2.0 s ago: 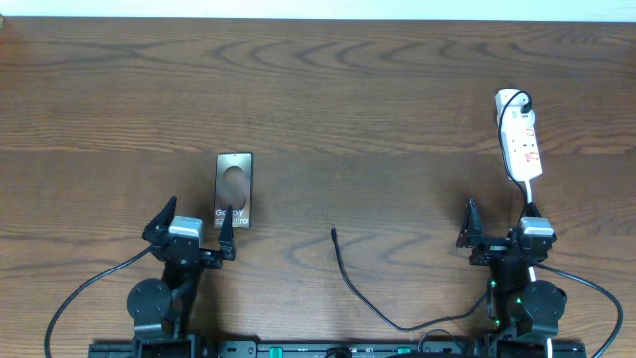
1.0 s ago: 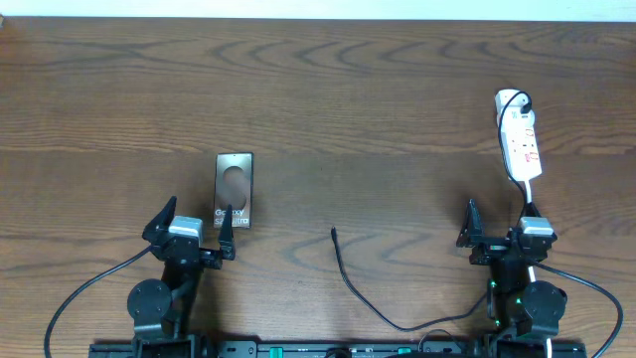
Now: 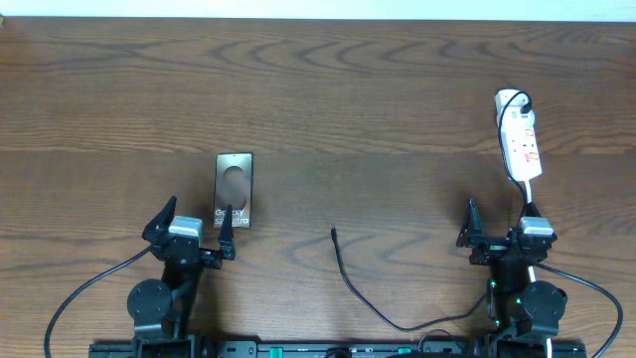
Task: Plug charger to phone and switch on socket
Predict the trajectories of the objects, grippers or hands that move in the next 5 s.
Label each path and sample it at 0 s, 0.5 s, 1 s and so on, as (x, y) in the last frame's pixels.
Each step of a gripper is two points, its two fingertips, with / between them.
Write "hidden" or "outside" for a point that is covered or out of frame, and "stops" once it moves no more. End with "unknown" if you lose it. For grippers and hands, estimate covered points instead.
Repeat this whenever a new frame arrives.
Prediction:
robot's left gripper: (179, 198)/(230, 208) (179, 198)/(230, 208) (172, 191)/(225, 198) (169, 149)/(219, 151) (167, 152)/(216, 148) (177, 160)/(225, 156) (197, 173)/(243, 172) (203, 179)/(247, 177) (207, 182)/(251, 185) (206, 169)/(253, 172) (212, 178)/(258, 181)

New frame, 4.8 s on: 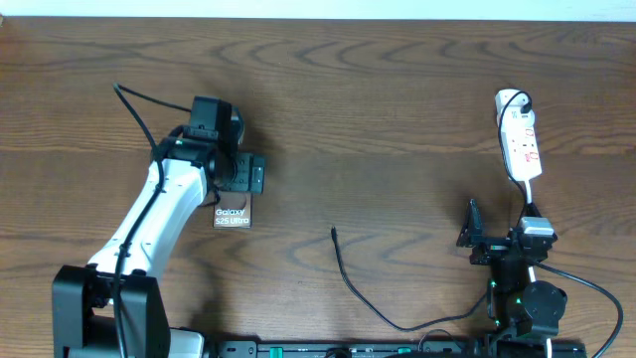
robot's left gripper: (211, 171)/(258, 174) (212, 179)/(259, 182) (211, 188)/(256, 188) (207, 191)/(252, 189) (209, 194)/(253, 193) (210, 192)/(254, 190) stops

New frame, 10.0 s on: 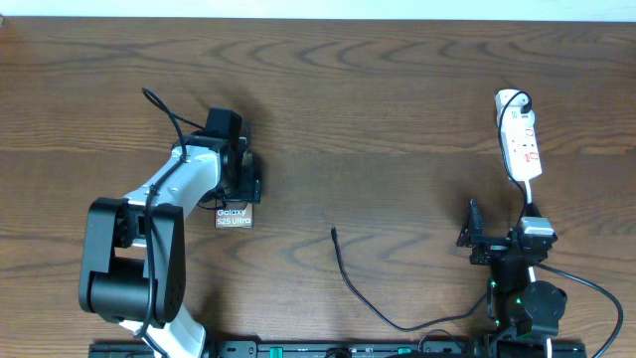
Galaxy smartphone: (235, 190) (235, 190) (235, 190) (235, 189) (235, 188) (234, 186) (250, 177) (290, 165) (304, 151) (311, 137) (318, 123)
robot's left gripper: (218, 195)/(253, 197) (219, 195)/(252, 197) (219, 195)/(252, 197) (219, 195)/(252, 197) (219, 194)/(252, 196) (218, 188)/(252, 189) (230, 186)/(263, 187) (281, 172)/(306, 167) (304, 152)/(321, 135) (314, 133)/(323, 105) (316, 136)/(321, 100)

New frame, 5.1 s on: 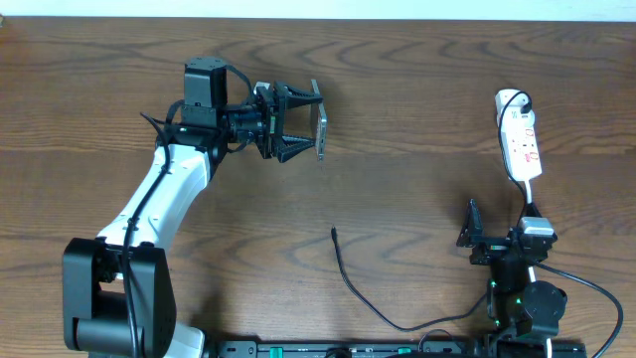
Galaxy smartphone: (319, 120) (319, 121) (319, 121) (319, 121) (319, 121) (318, 120) (315, 112) (309, 101) (308, 93) (314, 91) (320, 89)
robot's left gripper: (316, 136)/(321, 100) (317, 137)/(320, 99) (317, 137)/(320, 99) (317, 137)/(320, 99) (317, 137)/(320, 99) (317, 137)/(320, 99) (315, 135)/(318, 97) (308, 120)/(310, 83) (303, 102)/(305, 67) (299, 99)/(302, 65) (313, 103)/(318, 69)
robot's right gripper: (472, 201)/(526, 204) (472, 201)/(526, 204) (472, 201)/(526, 204) (472, 201)/(526, 204) (472, 201)/(526, 204) (472, 201)/(526, 204) (472, 201)/(526, 204) (472, 201)/(526, 204) (467, 196)/(520, 190) (425, 171)/(456, 144) (381, 157)/(395, 128)

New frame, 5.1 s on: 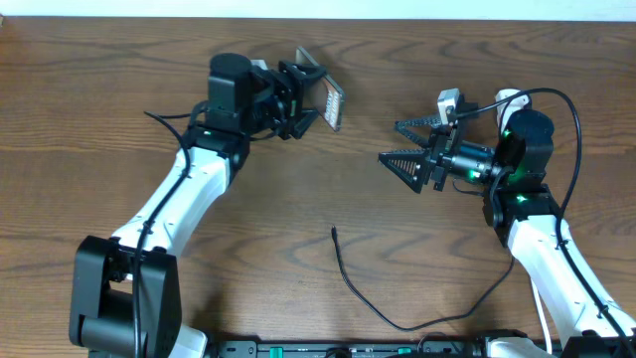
Galaxy smartphone: (321, 88) (343, 96) (360, 99) (377, 102) (386, 98) (395, 93) (395, 89) (359, 89) (345, 93) stops
robot's left gripper: (319, 105)/(325, 71) (339, 113)/(349, 81) (356, 122)/(368, 91) (368, 130)/(382, 99) (365, 131)/(383, 94) (338, 116)/(355, 83) (311, 84)/(318, 51) (325, 86)/(330, 50) (332, 79)/(337, 50) (335, 69)/(337, 57) (335, 64)/(336, 63)
robot's right gripper: (381, 155)/(395, 127) (362, 138)/(389, 117) (352, 131)/(387, 115) (370, 125)/(377, 122) (375, 122)/(376, 122) (431, 101)/(432, 101) (398, 95)/(398, 96) (363, 100)/(363, 100) (351, 106)/(350, 106) (348, 106)/(348, 106) (348, 99)/(344, 113)

